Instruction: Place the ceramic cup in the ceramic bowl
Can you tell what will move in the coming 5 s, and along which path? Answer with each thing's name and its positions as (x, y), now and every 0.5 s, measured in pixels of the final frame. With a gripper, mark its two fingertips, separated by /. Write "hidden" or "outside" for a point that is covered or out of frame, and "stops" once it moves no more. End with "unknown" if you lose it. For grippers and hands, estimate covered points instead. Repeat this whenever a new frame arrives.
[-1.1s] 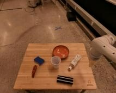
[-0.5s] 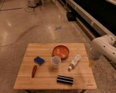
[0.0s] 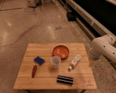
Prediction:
translucent plastic cup: (56, 62) (56, 62) (56, 62) (56, 62) (56, 62) (56, 62) (56, 62) (55, 62) (55, 62) (54, 57) (55, 48)
robot's right gripper: (89, 66)/(87, 55) (89, 66)/(87, 55) (89, 66)/(87, 55) (87, 66)/(84, 56) (73, 67)/(68, 57) (65, 67)/(60, 58) (61, 67)/(56, 58) (59, 67)/(55, 61) (56, 64)/(56, 63) (55, 59)/(55, 58) (57, 50)/(56, 49)

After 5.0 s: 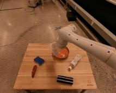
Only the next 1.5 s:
translucent plastic cup: (55, 48) (59, 46) (61, 49) (62, 51)
robot's right gripper: (57, 50)/(56, 49) (61, 48)/(59, 45) (63, 53)/(60, 44) (64, 54)/(60, 44)

